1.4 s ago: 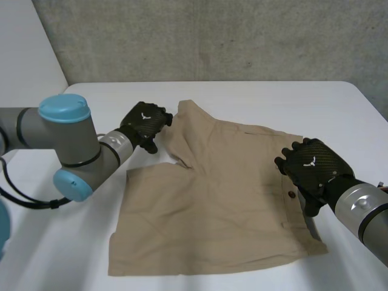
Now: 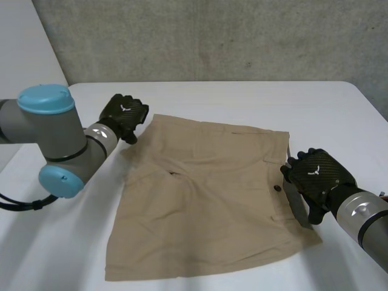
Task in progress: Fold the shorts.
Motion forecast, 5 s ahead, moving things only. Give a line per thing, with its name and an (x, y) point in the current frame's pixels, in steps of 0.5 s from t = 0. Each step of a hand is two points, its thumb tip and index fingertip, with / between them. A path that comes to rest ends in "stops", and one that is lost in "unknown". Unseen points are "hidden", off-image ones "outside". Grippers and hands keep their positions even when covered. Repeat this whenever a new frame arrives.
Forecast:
khaki shorts: (205, 195) (205, 195) (204, 195) (204, 195) (204, 195) (204, 195) (203, 196) (203, 196) (203, 196) (203, 195) (207, 168)
left black-gloved robot hand: (133, 142)/(143, 120) (140, 158)/(149, 143) (123, 161)/(138, 132) (127, 220)/(146, 177) (130, 279)/(154, 222) (139, 277)/(158, 236) (147, 275)/(163, 249) (156, 273)/(167, 263) (156, 272)/(167, 261) (150, 266)/(160, 250) (149, 189)/(156, 176)
right black-gloved robot hand: (314, 222)/(286, 176) (314, 223)/(286, 178) (314, 221)/(285, 175) (307, 233)/(286, 200) (299, 245)/(287, 225) (299, 235)/(290, 219) (299, 226)/(293, 213) (299, 216)/(296, 207) (299, 216)/(296, 207) (299, 218)/(295, 209) (290, 168)/(286, 157)

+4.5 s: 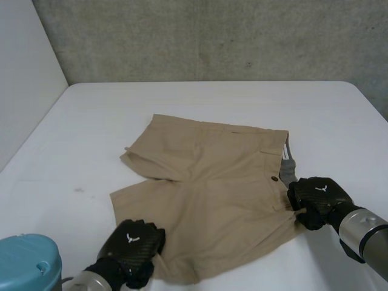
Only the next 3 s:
khaki shorts: (203, 195) (207, 168) (211, 141) (210, 148) (210, 149) (242, 156) (223, 157)
left black-gloved robot hand: (150, 266)/(160, 250) (149, 189)/(156, 176) (147, 112)/(152, 101) (147, 104)/(159, 59) (146, 150)/(163, 103) (142, 162)/(158, 115) (136, 167)/(154, 117)
right black-gloved robot hand: (299, 218)/(295, 209) (290, 168)/(286, 157) (282, 118)/(278, 105) (286, 113)/(279, 69) (284, 167)/(276, 131) (325, 160)/(320, 143) (210, 174)/(202, 165)

